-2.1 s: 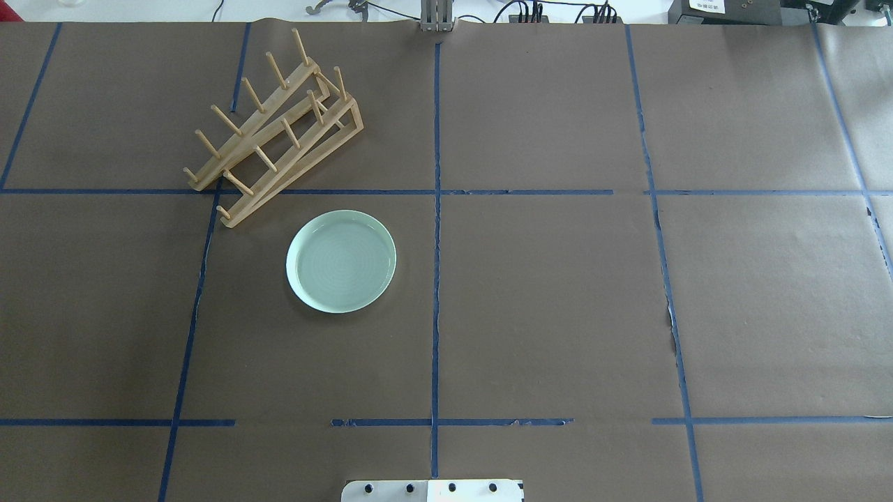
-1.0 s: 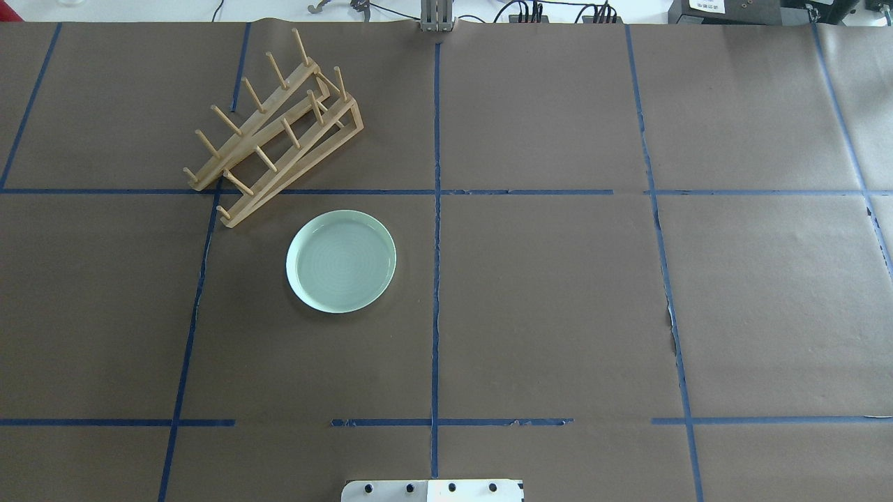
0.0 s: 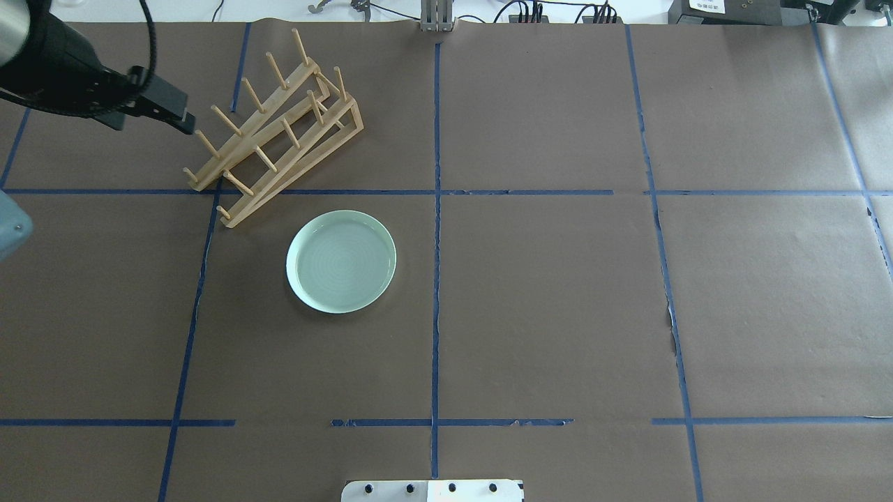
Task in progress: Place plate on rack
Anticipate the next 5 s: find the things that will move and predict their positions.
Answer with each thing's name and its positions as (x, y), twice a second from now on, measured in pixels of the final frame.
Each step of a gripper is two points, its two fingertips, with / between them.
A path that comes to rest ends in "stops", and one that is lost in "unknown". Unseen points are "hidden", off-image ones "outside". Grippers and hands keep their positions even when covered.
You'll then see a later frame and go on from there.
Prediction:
pale green plate: (340, 261) (340, 261) (340, 261) (340, 261) (340, 261) (340, 261) (348, 261) (343, 262) (325, 225) (271, 121) (264, 34)
robot's left gripper: (127, 124)/(192, 129) (268, 171)/(333, 173) (335, 216)/(392, 221) (359, 240)/(411, 243) (367, 260)/(417, 263) (373, 269)/(417, 272) (384, 270)/(409, 272) (398, 268)/(401, 268) (378, 218)/(380, 218) (317, 88)/(319, 87) outside

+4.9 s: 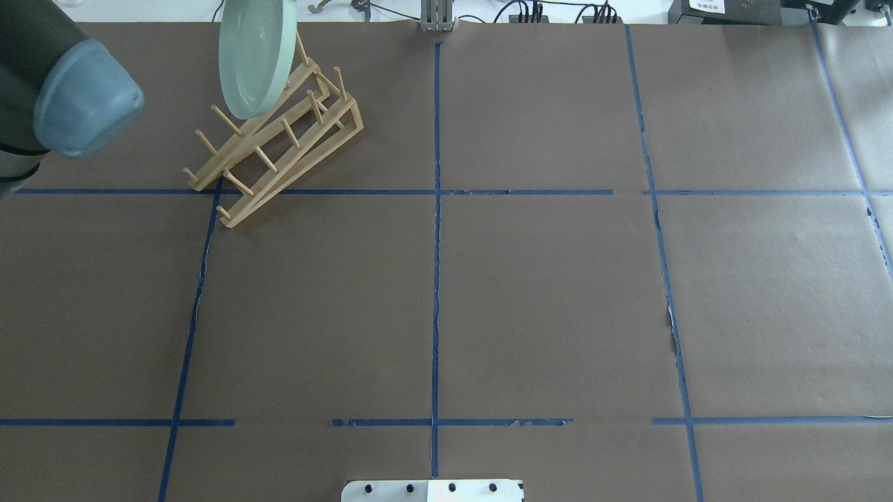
pale green plate: (258, 46) (278, 5) (285, 2) (290, 4) (294, 12) (297, 27) (300, 44) (302, 56) stops
robot's left gripper: outside outside outside outside outside outside outside (280, 8)/(280, 6) (279, 19)/(279, 14) (278, 43)/(279, 2) (268, 51)/(284, 6)

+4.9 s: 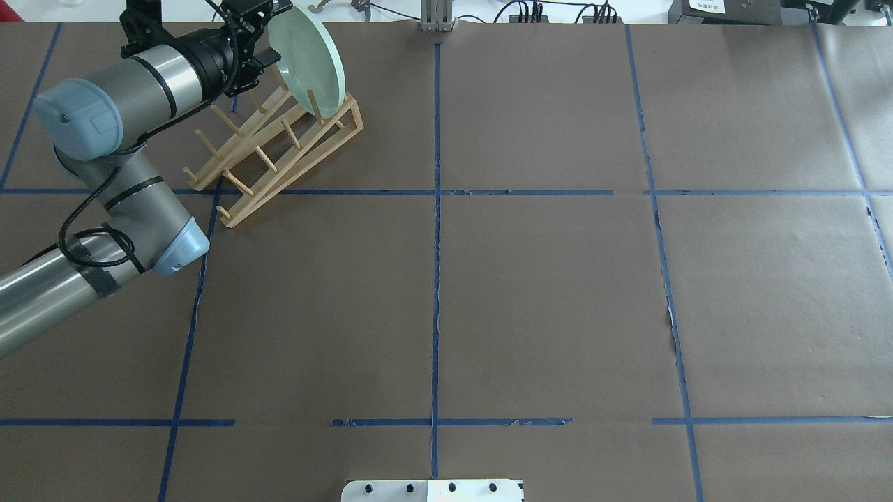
robot's left gripper: (275, 51)/(286, 4) (215, 40)/(242, 6) (85, 22)/(123, 12) outside/(30, 10) outside outside outside outside outside outside outside

